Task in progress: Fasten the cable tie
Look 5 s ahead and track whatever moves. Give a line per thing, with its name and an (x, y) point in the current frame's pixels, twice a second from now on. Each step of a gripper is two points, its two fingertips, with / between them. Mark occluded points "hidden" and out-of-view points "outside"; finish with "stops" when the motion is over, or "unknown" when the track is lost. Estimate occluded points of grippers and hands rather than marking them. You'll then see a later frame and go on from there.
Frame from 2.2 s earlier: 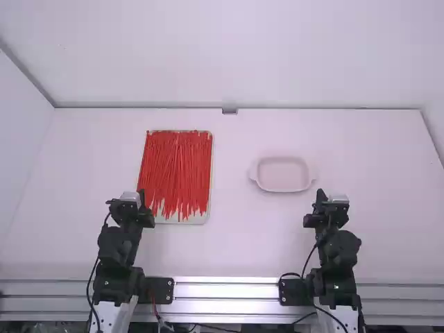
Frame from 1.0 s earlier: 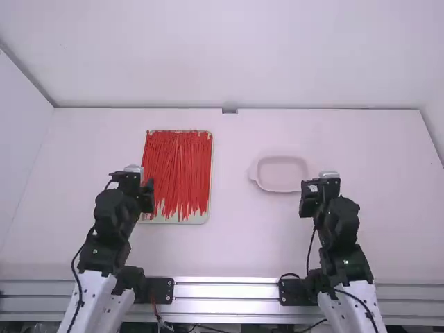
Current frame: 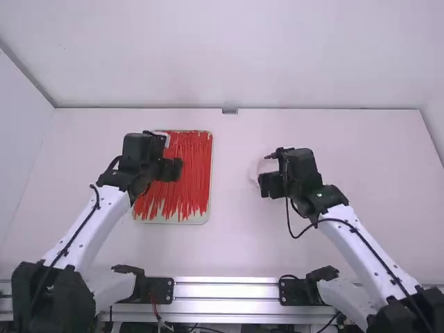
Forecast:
robot's left gripper: (157, 161)/(183, 165) (155, 155)/(183, 158) (153, 140)/(181, 141) (156, 137)/(183, 136) (161, 140)/(187, 139) (169, 143)/(193, 143) (175, 140)/(196, 139) (185, 139)/(200, 138) (190, 140)/(197, 140) stops
robot's right gripper: (259, 179)/(285, 172) (254, 172)/(281, 167) (252, 164)/(277, 159) (254, 162)/(279, 156) (241, 166)/(264, 158) (241, 174)/(264, 164) (241, 174)/(264, 164) (243, 174)/(266, 164) stops

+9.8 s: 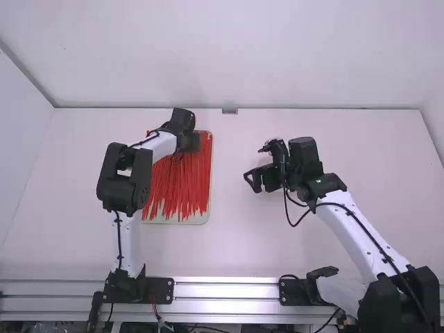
red cable tie: (185, 173) (185, 173) (185, 166) (187, 163) (189, 159) (197, 155) (223, 158) (231, 160) (235, 159) (242, 156) (247, 151)
robot's left gripper: (193, 144)/(195, 144) (194, 144)/(195, 144) (194, 131)/(195, 131) (189, 104)/(189, 104) (189, 117)/(189, 117) (202, 113)/(202, 113) (229, 116)/(230, 116) (236, 116)/(237, 117) (238, 116)/(238, 117) (233, 113)/(242, 116) (204, 98)/(219, 117)
robot's right gripper: (245, 175)/(268, 166) (245, 176)/(269, 167) (245, 176)/(269, 167) (243, 172)/(266, 162) (235, 162)/(256, 150) (228, 162)/(245, 148) (220, 161)/(237, 149) (224, 156)/(235, 149) (230, 147)/(231, 146) (234, 145)/(234, 145) (242, 139)/(242, 139)

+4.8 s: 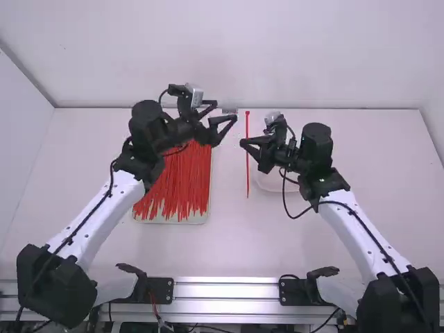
red cable tie: (248, 154) (246, 146) (237, 149) (237, 146) (237, 143) (237, 143) (237, 143) (237, 144) (237, 144) (236, 145) (232, 138)
robot's left gripper: (219, 104)/(238, 117) (216, 105)/(221, 133) (234, 115)/(233, 143) (234, 121)/(233, 132) (233, 123)/(233, 124) (234, 121)/(233, 125) (237, 125)/(237, 127) (237, 125)/(237, 127) (237, 125)/(237, 126) (237, 125)/(237, 125) (231, 108)/(231, 108)
robot's right gripper: (240, 142)/(240, 142) (238, 138)/(238, 138) (229, 143)/(229, 143) (228, 139)/(228, 139) (229, 139)/(229, 139) (228, 138)/(228, 138) (228, 139)/(228, 139) (228, 140)/(228, 140) (229, 141)/(229, 141) (229, 141)/(229, 141) (226, 158)/(236, 122)

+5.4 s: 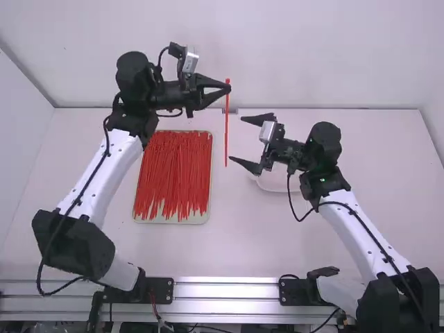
red cable tie: (227, 122) (218, 119) (220, 135) (221, 143) (224, 147) (224, 146) (225, 144) (225, 144) (224, 143) (226, 140) (228, 139)
robot's left gripper: (229, 88)/(229, 88) (216, 79)/(216, 79) (220, 93)/(220, 93) (221, 95)/(221, 95) (225, 100)/(225, 100) (225, 100)/(225, 100) (225, 100)/(225, 100) (225, 100)/(225, 100) (225, 105)/(225, 105) (224, 109)/(224, 109) (229, 114)/(229, 114)
robot's right gripper: (230, 156)/(241, 120) (234, 170)/(238, 135) (232, 177)/(230, 146) (227, 177)/(223, 157) (224, 175)/(222, 168) (223, 178)/(223, 174) (225, 176)/(225, 176) (225, 176)/(225, 176) (224, 174)/(224, 174) (227, 171)/(227, 171) (229, 169)/(229, 169)

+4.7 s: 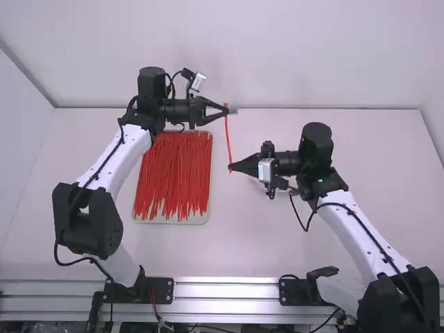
robot's left gripper: (228, 110)/(228, 110) (229, 117)/(229, 117) (229, 118)/(229, 118) (229, 122)/(229, 122) (229, 125)/(229, 125) (230, 120)/(230, 120) (229, 120)/(229, 120) (229, 122)/(229, 122) stops
robot's right gripper: (229, 167)/(229, 167) (229, 169)/(229, 169) (228, 162)/(228, 162) (223, 157)/(223, 157) (221, 150)/(221, 150) (221, 151)/(221, 151) (225, 146)/(225, 146) stops

